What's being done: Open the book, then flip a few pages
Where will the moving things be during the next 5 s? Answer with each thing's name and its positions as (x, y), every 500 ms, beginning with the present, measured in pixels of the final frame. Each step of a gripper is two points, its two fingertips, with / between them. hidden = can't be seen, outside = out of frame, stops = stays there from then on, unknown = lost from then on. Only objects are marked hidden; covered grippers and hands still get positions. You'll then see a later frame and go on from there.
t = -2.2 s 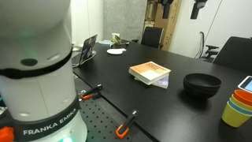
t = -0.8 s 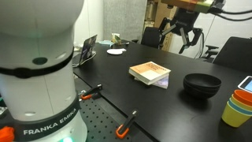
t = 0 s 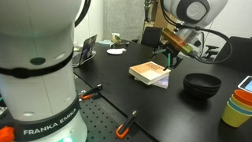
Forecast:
thick book with orange cover: (150, 73) (150, 73) (150, 73) (150, 73) (150, 73) (149, 72) (149, 72) (149, 72) (149, 71) (148, 68) (148, 65)
gripper: (164, 70)/(152, 59) (162, 77)/(151, 66) (159, 82)/(149, 71) (155, 81)/(146, 71) (154, 80)/(145, 69) (154, 79)/(145, 69) (152, 78)/(145, 71) (148, 75)/(147, 73) (149, 70)/(148, 68) (148, 60)/(146, 58) (141, 51)/(140, 50)

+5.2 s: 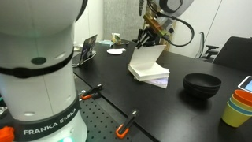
thick book with orange cover: (148, 64) (147, 63) (146, 62) (146, 62) (146, 66) (147, 70) stops
gripper: (138, 49)/(137, 48) (132, 45)/(131, 43) (133, 42)/(130, 40) (134, 43)/(125, 38) (131, 43)/(122, 38) (138, 45)/(129, 40) (149, 58)/(140, 52) (151, 64)/(142, 57) (151, 70)/(143, 62) (148, 76)/(140, 67) (146, 76)/(139, 68)

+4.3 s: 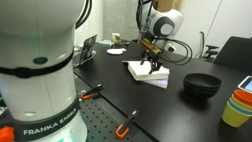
gripper: (150, 74)/(141, 65) (147, 77)/(140, 68) (146, 76)/(140, 68) (143, 74)/(141, 71) (143, 70)/(142, 68) (142, 63)/(141, 61) (141, 53)/(140, 51) (131, 44)/(130, 42) (128, 45)/(125, 42) (141, 57)/(135, 49) (144, 68)/(138, 59)

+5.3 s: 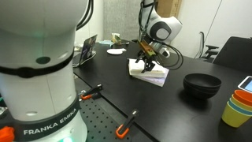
gripper: (142, 73)/(136, 64) (140, 73)/(135, 64) (138, 71)/(133, 61) (136, 69)/(132, 59) (134, 71)/(130, 60) (133, 67)/(130, 56) (134, 65)/(132, 55) (133, 66)/(133, 56) (133, 65)/(132, 61) (132, 61)/(132, 60) (134, 57)/(133, 56)

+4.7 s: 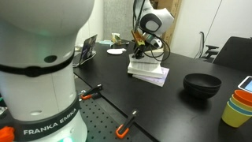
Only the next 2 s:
gripper: (133, 59)/(132, 58) (134, 55)/(134, 55) (139, 49)/(138, 49) (143, 50)/(142, 50) (144, 51)/(143, 51)

